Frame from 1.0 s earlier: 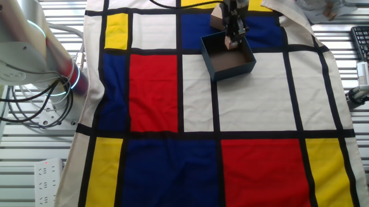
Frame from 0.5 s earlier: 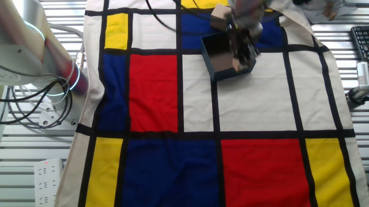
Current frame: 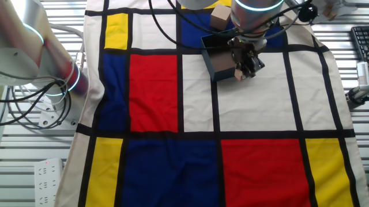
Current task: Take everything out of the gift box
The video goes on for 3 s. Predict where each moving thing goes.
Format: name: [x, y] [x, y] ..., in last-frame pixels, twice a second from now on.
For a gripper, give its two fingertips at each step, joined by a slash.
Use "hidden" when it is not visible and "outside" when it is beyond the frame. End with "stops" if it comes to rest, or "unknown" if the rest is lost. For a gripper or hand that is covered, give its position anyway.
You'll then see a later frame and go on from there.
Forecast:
small wooden block: [241, 73] [239, 85] [244, 84] stops
robot gripper: [246, 76]/[240, 70] [250, 78]/[239, 66] [257, 78]/[237, 60] [259, 70]/[242, 54] [260, 57]/[247, 43] [257, 43]/[247, 29] [252, 35]/[244, 22]

